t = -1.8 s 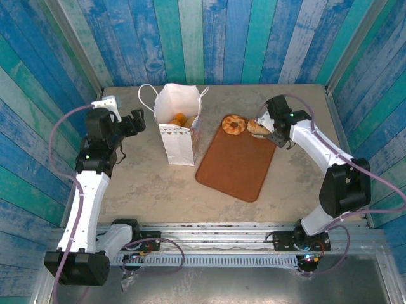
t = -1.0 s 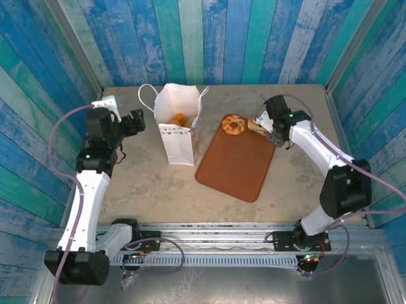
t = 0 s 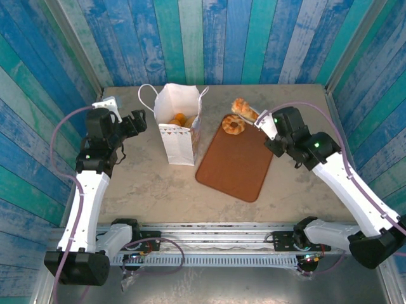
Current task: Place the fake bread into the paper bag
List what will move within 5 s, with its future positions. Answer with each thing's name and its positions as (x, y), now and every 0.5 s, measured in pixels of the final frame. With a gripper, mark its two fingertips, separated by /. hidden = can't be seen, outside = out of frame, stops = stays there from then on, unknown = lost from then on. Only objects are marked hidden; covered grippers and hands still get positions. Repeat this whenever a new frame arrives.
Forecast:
oblong bread roll: (244, 110) (232, 113) (224, 108) (204, 99) (174, 95) (171, 98) (173, 95) (177, 99) (179, 117) stops
metal tongs: (259, 123) (250, 130) (244, 127) (227, 121) (194, 115) (188, 118) (189, 115) (191, 117) (192, 118) (214, 113) (237, 108)
robot's left gripper: (122, 118)/(144, 112) (126, 121)/(146, 113) (122, 114)/(143, 106) (129, 111)/(149, 103) (139, 113)/(156, 106) (144, 116)/(158, 109) (147, 117)/(158, 112) (148, 118)/(158, 113) (148, 118)/(158, 113) (148, 118)/(160, 112) (143, 116)/(156, 109)
robot's right gripper: (271, 135)/(276, 130) (263, 145)/(269, 140) (263, 144)/(270, 139) (239, 138)/(246, 133) (205, 131)/(212, 126) (196, 130)/(202, 125) (197, 124)/(203, 119) (200, 124)/(205, 119) (200, 123)/(207, 116) (198, 121)/(206, 114) (216, 111)/(225, 106)

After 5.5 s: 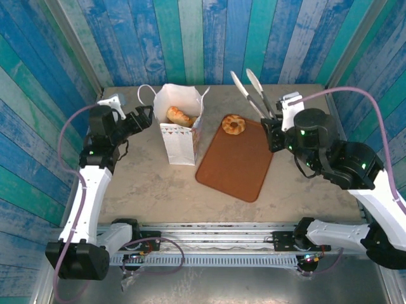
ring-shaped bread: (233, 125) (233, 125) (233, 125) (233, 125) (234, 125) (235, 125) (239, 123) (236, 117) (233, 121) (228, 124) (217, 121)
metal tongs: (259, 103) (265, 116) (256, 125) (250, 124) (249, 123) (251, 123) (254, 123) (256, 123) (257, 131) (256, 136) (248, 133)
robot's left gripper: (134, 115)/(151, 108) (130, 114)/(149, 107) (119, 114)/(140, 107) (112, 115)/(134, 108) (109, 117)/(132, 110) (109, 117)/(132, 110) (111, 116)/(134, 109) (121, 118)/(142, 111) (132, 121)/(151, 114) (142, 117)/(158, 108) (146, 116)/(160, 107)
robot's right gripper: (262, 120)/(271, 117) (269, 127)/(279, 126) (255, 132)/(264, 132) (252, 130)/(260, 130) (251, 129)/(258, 129) (252, 131)/(258, 131) (256, 130)/(261, 130) (258, 132)/(264, 131) (267, 144)/(273, 142) (264, 149)/(269, 146) (258, 150)/(263, 147)

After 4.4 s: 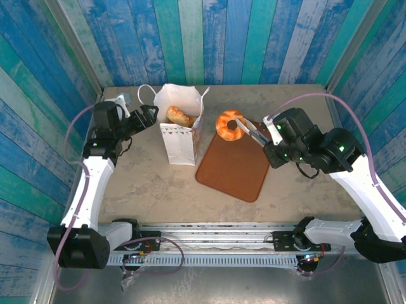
ring-shaped bread: (230, 125) (219, 122) (203, 113) (180, 94) (173, 91) (178, 97) (180, 107) (181, 113) (181, 117) stops
metal tongs: (258, 137) (250, 134) (236, 126) (213, 108) (200, 103) (200, 108) (200, 114) (199, 117) (200, 117) (209, 109) (234, 113)
robot's left gripper: (140, 118)/(157, 109) (145, 116)/(160, 108) (150, 116)/(160, 109) (151, 114)/(159, 109) (151, 113)/(159, 108) (151, 114)/(159, 109) (151, 114)/(159, 109) (151, 115)/(159, 109) (151, 115)/(159, 110) (149, 114)/(159, 108) (142, 115)/(156, 108)
robot's right gripper: (264, 149)/(270, 146) (260, 150)/(266, 147) (247, 141)/(253, 137) (221, 122)/(226, 118) (207, 116)/(212, 113) (207, 119)/(212, 116) (206, 126)/(211, 123) (206, 128)/(213, 123) (207, 127)/(214, 122) (216, 120)/(223, 115) (243, 126)/(251, 122)

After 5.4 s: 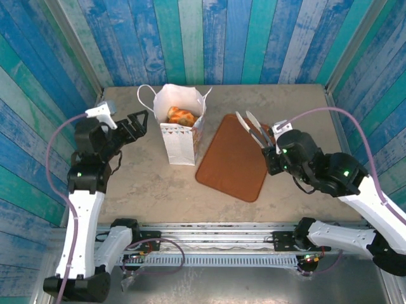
metal tongs: (258, 136) (252, 151) (242, 159) (243, 166) (248, 174) stops
robot's left gripper: (128, 120)/(147, 112) (118, 131)/(137, 123) (116, 142)/(136, 134) (115, 143)/(136, 135) (115, 138)/(136, 130) (118, 135)/(137, 126) (114, 142)/(133, 131) (112, 150)/(130, 138) (115, 146)/(134, 137) (123, 140)/(144, 137) (127, 137)/(148, 135)
robot's right gripper: (262, 150)/(270, 147) (254, 161)/(262, 158) (241, 163)/(248, 160) (246, 176)/(254, 173) (249, 186)/(261, 183) (245, 182)/(263, 178) (271, 146)/(296, 148) (284, 149)/(308, 152) (276, 139)/(299, 138) (275, 139)/(297, 137) (275, 136)/(298, 135)

